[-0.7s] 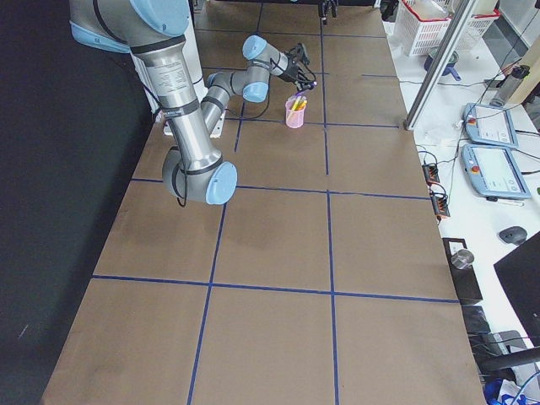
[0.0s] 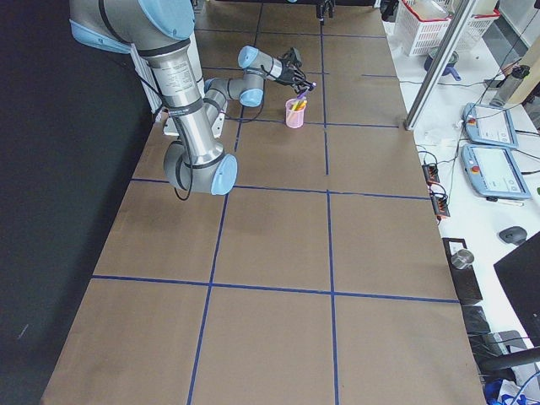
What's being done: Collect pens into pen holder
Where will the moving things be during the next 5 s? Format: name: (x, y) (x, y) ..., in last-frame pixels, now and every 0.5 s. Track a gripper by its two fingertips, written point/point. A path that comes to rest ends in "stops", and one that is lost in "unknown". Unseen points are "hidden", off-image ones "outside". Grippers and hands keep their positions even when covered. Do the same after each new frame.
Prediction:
purple pen: (305, 93) (305, 98) (304, 103) (302, 106) (300, 110) stops
robot's left gripper: (329, 21)/(321, 28) (328, 21)/(320, 28) (328, 21)/(320, 28) (328, 22)/(320, 29) (327, 16)/(321, 24) (323, 2)/(321, 10) outside/(314, 5) outside/(307, 1) stops
robot's right gripper: (311, 87)/(312, 90) (314, 89)/(315, 91) (310, 98)/(311, 101) (306, 95)/(308, 102) (306, 85)/(311, 101) (316, 117)/(319, 133) (319, 168)/(324, 187) (311, 221)/(316, 246) (303, 252)/(304, 282) (291, 271)/(289, 302) (291, 273)/(289, 304)

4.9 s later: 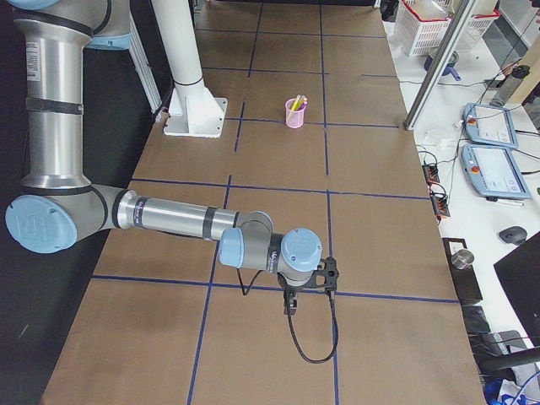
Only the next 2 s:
robot's right gripper: (290, 274)/(288, 305) (298, 266)/(297, 297) stops

